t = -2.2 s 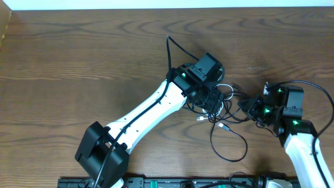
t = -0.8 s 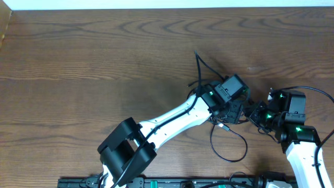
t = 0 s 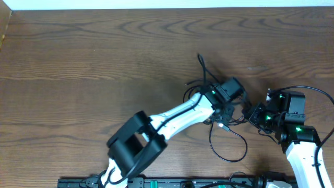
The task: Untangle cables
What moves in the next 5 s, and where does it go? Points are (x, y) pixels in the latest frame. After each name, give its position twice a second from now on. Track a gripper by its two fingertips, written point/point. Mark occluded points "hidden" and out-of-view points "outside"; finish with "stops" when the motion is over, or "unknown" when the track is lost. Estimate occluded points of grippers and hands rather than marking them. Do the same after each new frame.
white cable: hidden (210, 107) (213, 108) (218, 111) (214, 110) (213, 110) (215, 111) (214, 111) (212, 111) (212, 112) (214, 108)
thick black cable: (217, 100) (221, 101) (223, 102) (224, 101) (221, 100) (220, 100) (221, 101) (219, 100) stops
robot's left gripper: (222, 115)/(222, 116) (220, 100)/(221, 100) (233, 100)/(234, 100) (241, 97)/(242, 97) (236, 91)/(237, 91) (231, 86)/(232, 86) (231, 86)/(231, 85) (233, 88)/(233, 87) (228, 83)/(229, 83) (228, 89)/(228, 88) (219, 79)/(220, 78)
robot's right gripper: (243, 110)/(243, 110) (242, 109)/(242, 109) (239, 107)/(239, 107) (228, 99)/(228, 99) (219, 100)/(223, 103) (217, 105)/(230, 107) (217, 119)/(225, 117) (211, 116)/(217, 114) (203, 109)/(209, 109) (206, 116)/(212, 116) (212, 119)/(218, 117)

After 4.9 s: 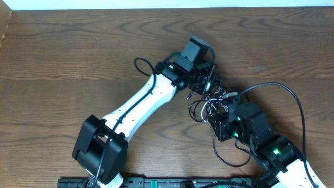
white cable: (213, 108) (214, 105) (209, 104) (198, 103) (205, 107) (214, 114) (215, 115) (215, 115) (215, 115) (214, 114) (213, 113)
thick black cable: (218, 100) (218, 98) (215, 98) (208, 96) (213, 98) (220, 103) stops
thin black USB cable: (223, 132) (223, 130) (222, 129) (216, 126) (218, 128) (221, 131) stops
robot's left gripper: (222, 81)/(222, 80) (222, 76)/(222, 75) (223, 77)/(223, 76) (222, 76)/(223, 75) (218, 88)/(219, 88) (222, 108)/(229, 110) (213, 108)/(221, 112) (214, 118)/(221, 125) (217, 120)/(223, 129) (218, 117)/(226, 125) (212, 117)/(220, 124)
robot's right gripper: (208, 118)/(215, 116) (220, 113)/(225, 112) (210, 105)/(216, 103) (200, 111)/(206, 108) (222, 112)/(228, 111) (232, 108)/(239, 109) (232, 110)/(238, 112) (230, 119)/(238, 124) (238, 121)/(243, 125) (228, 120)/(235, 124) (228, 125)/(234, 129)

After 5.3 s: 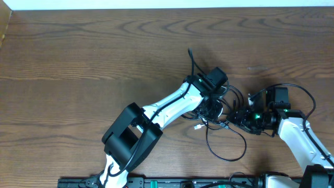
white cable: (213, 112) (213, 112) (213, 112) (213, 112) (214, 111) (215, 111) (216, 109) (215, 104) stops
thick black cable: (218, 104) (218, 104) (218, 104) (218, 104) (218, 104) (218, 104) (218, 103) (217, 100) stops
robot's left gripper: (208, 115)/(217, 120) (203, 117)/(212, 118) (204, 116)/(211, 114) (207, 123)/(213, 121) (207, 119)/(213, 117) (209, 117)/(210, 117) (209, 116)/(210, 116) (214, 105)/(215, 105) (199, 75)/(200, 75) (182, 95)/(200, 89) (191, 119)/(209, 113)
robot's right gripper: (227, 118)/(233, 122) (228, 114)/(234, 118) (225, 111)/(231, 115) (225, 112)/(232, 115) (226, 112)/(233, 115) (226, 112)/(233, 115) (225, 113)/(234, 116) (230, 114)/(233, 115) (229, 113)/(229, 113) stops

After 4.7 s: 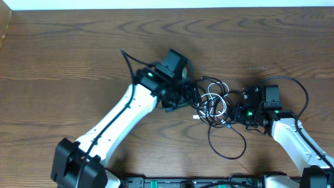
robot's left gripper: (183, 105)/(201, 100) (197, 124)/(212, 119) (198, 123)/(210, 118) (199, 123)/(207, 119) (205, 123)/(205, 123) (210, 113)/(211, 112) (224, 104)/(225, 104) (204, 97)/(205, 96) (189, 105)/(190, 105) (192, 114)/(192, 114) (193, 118)/(194, 118)
robot's right gripper: (228, 113)/(230, 113) (227, 112)/(230, 114) (227, 112)/(230, 114) (227, 112)/(230, 114) (226, 112)/(232, 114) (227, 112)/(233, 114) (230, 115)/(233, 117) (232, 115)/(234, 117) (231, 115)/(235, 117) (222, 104)/(230, 107) (226, 101)/(233, 105)

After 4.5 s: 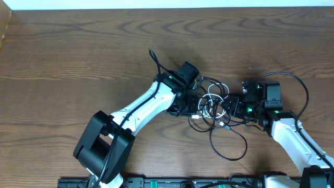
white cable: (212, 103) (214, 103) (216, 103) (218, 103) (219, 103) (220, 103) (220, 103) (220, 103) (218, 104) (217, 103) (219, 100)
thick black cable: (217, 99) (218, 99) (220, 99) (223, 100) (224, 100) (223, 100) (223, 100) (223, 100) (223, 99) (227, 94) (236, 84)
thin black USB cable: (221, 131) (222, 131) (224, 132) (225, 132) (226, 132) (226, 132) (226, 132) (226, 132) (227, 132) (228, 130) (230, 126)
robot's left gripper: (192, 114)/(192, 114) (193, 118)/(194, 118) (199, 117)/(200, 117) (200, 117)/(201, 117) (205, 118)/(205, 118) (205, 118)/(206, 118) (205, 118)/(206, 118) (205, 118)/(206, 118) (194, 120)/(207, 124) (186, 91)/(205, 97) (188, 87)/(207, 94)
robot's right gripper: (222, 104)/(230, 107) (226, 102)/(233, 106) (229, 119)/(236, 123) (238, 116)/(245, 120) (238, 116)/(245, 120) (225, 114)/(233, 117) (228, 116)/(233, 118) (229, 117)/(233, 119) (237, 119)/(237, 119) (238, 92)/(238, 92) (231, 62)/(231, 62)

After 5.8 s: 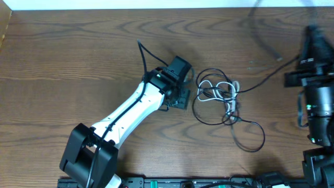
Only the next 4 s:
white cable: (221, 96) (232, 97) (242, 98) (247, 99) (246, 99) (246, 98) (240, 112) (219, 107) (212, 105)
thick black cable: (250, 68) (257, 66) (263, 64) (261, 65) (257, 67) (256, 67) (252, 71) (258, 74) (261, 77)
thin black USB cable: (233, 121) (243, 122) (253, 122) (257, 124) (256, 124) (256, 124) (254, 128) (250, 128) (248, 128)
robot's left gripper: (171, 99)/(185, 102) (185, 102)/(198, 108) (214, 87)/(229, 95) (226, 92)/(245, 92) (234, 94)/(252, 93) (237, 98)/(253, 99) (239, 115)/(239, 115) (186, 116)/(186, 116) (163, 110)/(177, 111)
robot's right gripper: (312, 27)/(312, 27) outside (315, 31)/(315, 31) (289, 35)/(289, 35) (283, 39)/(283, 39) (281, 40)/(281, 40) (277, 42)/(277, 42) (295, 42)/(295, 42) (301, 45)/(301, 45)

